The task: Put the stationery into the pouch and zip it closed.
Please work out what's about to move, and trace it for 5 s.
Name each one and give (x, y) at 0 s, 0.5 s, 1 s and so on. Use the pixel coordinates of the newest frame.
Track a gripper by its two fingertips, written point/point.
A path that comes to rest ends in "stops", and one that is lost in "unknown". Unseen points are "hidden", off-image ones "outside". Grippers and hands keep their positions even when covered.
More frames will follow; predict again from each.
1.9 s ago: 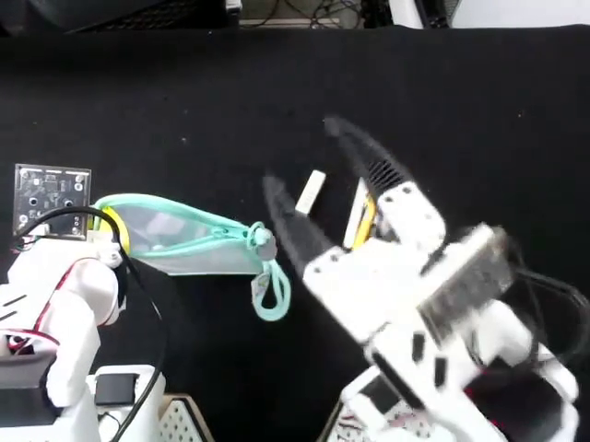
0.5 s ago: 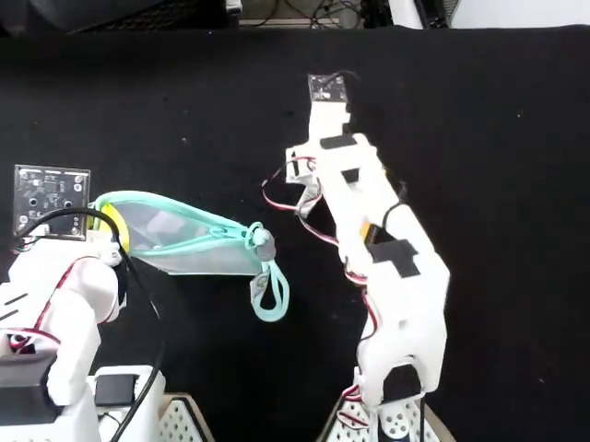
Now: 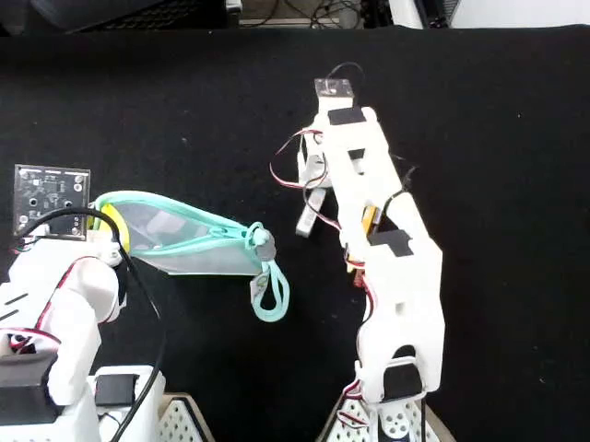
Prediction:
white eraser: (312, 211) (324, 252) (325, 298) (325, 300) (319, 307) (318, 307) (319, 302) hidden hidden hidden hidden
right gripper: (310, 190)/(328, 192) (322, 230)/(341, 231) (330, 276)/(355, 272) (321, 276)/(361, 260) (312, 281)/(355, 262) (311, 284)/(350, 269) (308, 284)/(336, 279) (314, 274)/(335, 264) (312, 278)/(332, 267) (312, 281)/(331, 269) (312, 283)/(330, 271)

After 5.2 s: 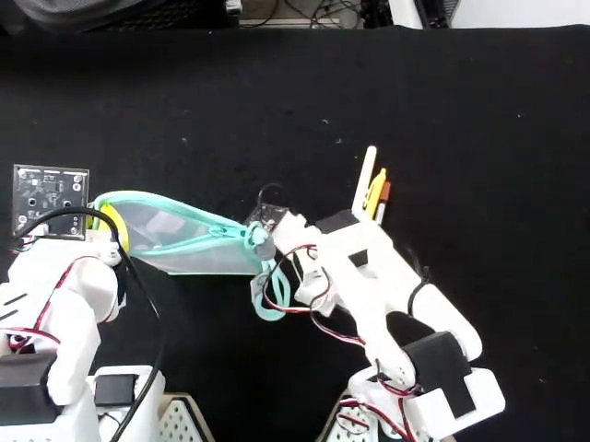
white eraser: hidden hidden hidden (303, 197) (183, 215) hidden hidden hidden hidden hidden hidden
yellow pen: (368, 220) (368, 220) (368, 220) (368, 220) (368, 220) (368, 220) (368, 220) (368, 220) (369, 220) (370, 220) (382, 221)
red-capped marker: (374, 236) (374, 236) (374, 236) hidden (374, 236) (374, 236) (374, 236) (375, 236) (380, 237) (385, 238) (400, 239)
right gripper: (312, 285)/(330, 272) (312, 285)/(330, 272) (310, 264)/(329, 250) (276, 189)/(299, 170) (158, 216)/(177, 188) (154, 228)/(177, 189) (176, 234)/(205, 183) (206, 238)/(240, 181) (268, 233)/(303, 199) (330, 228)/(367, 216) (373, 225)/(403, 221)

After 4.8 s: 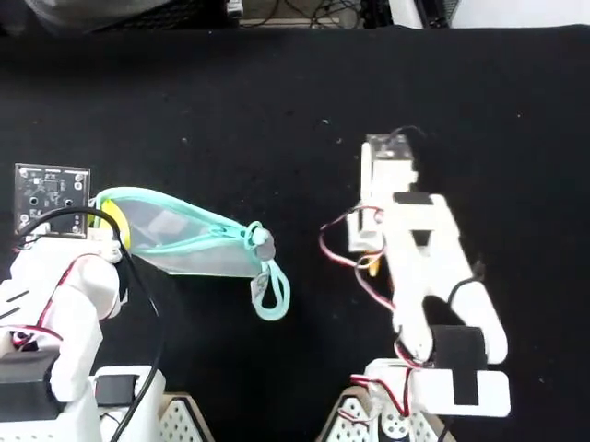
pale pink pen: (366, 194) (367, 194) hidden hidden hidden (342, 214) (335, 252) hidden hidden hidden hidden
right gripper: (371, 226)/(400, 222) (373, 222)/(403, 219) (362, 216)/(393, 211) (358, 215)/(387, 209) (350, 220)/(378, 213) (346, 234)/(374, 225) (345, 263)/(378, 248) (329, 245)/(361, 227) (315, 231)/(343, 212) (312, 232)/(326, 223) (318, 214)/(335, 203)

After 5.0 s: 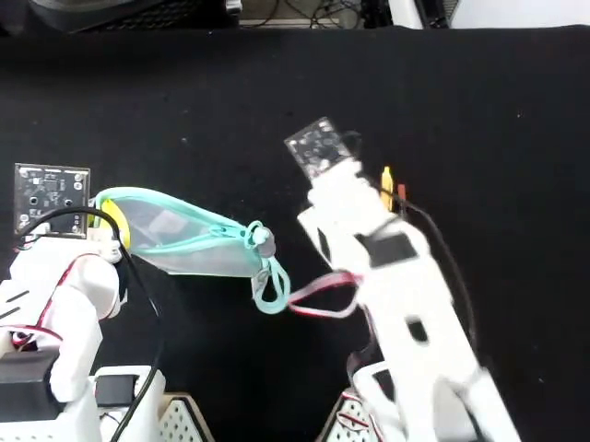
pale pink pen: hidden (301, 186) (251, 182) (178, 151) (159, 176) (179, 209) (187, 234) hidden hidden hidden hidden
right gripper: (318, 214)/(335, 203) (277, 166)/(297, 151) (225, 167)/(245, 146) (147, 137)/(169, 111) (124, 160)/(142, 135) (163, 197)/(185, 164) (237, 208)/(280, 162) (319, 179)/(369, 143) (351, 178)/(394, 161) (374, 177)/(409, 172) (375, 181)/(399, 179)

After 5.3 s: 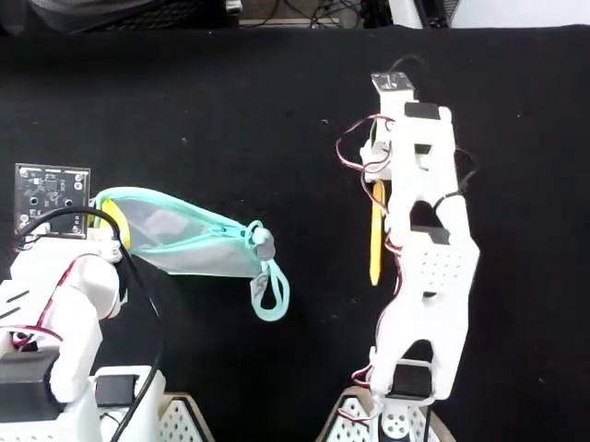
yellow pen: (377, 228) (357, 208) (319, 190) (253, 176) (208, 178) (196, 205) (184, 232) hidden hidden hidden hidden
right gripper: (373, 182)/(388, 181) (352, 160)/(373, 156) (313, 142)/(336, 134) (248, 130)/(269, 116) (204, 142)/(226, 116) (194, 192)/(220, 142) (184, 241)/(214, 168) (214, 216)/(237, 164) (243, 190)/(261, 159) (317, 180)/(342, 167) (397, 190)/(436, 185)

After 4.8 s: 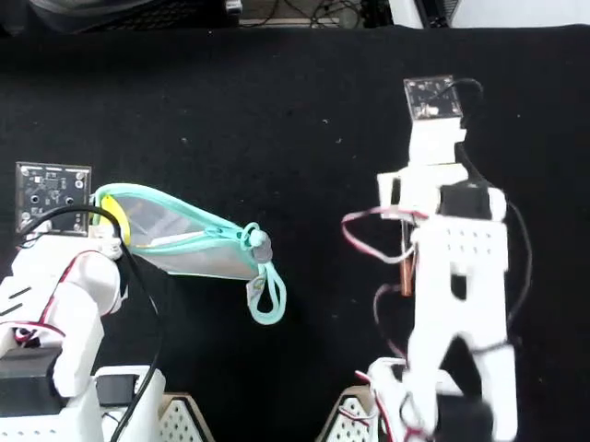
red-capped marker: (404, 239) (404, 239) (404, 239) (402, 233) (384, 192) (305, 198) (200, 169) (173, 200) (176, 235) hidden hidden
right gripper: (401, 189)/(442, 182) (392, 192)/(426, 188) (395, 197)/(411, 195) (390, 190)/(407, 188) (366, 172)/(389, 163) (305, 187)/(326, 165) (179, 165)/(199, 141) (153, 196)/(167, 173) (166, 243)/(180, 215) (211, 265)/(234, 210) (236, 254)/(254, 227)

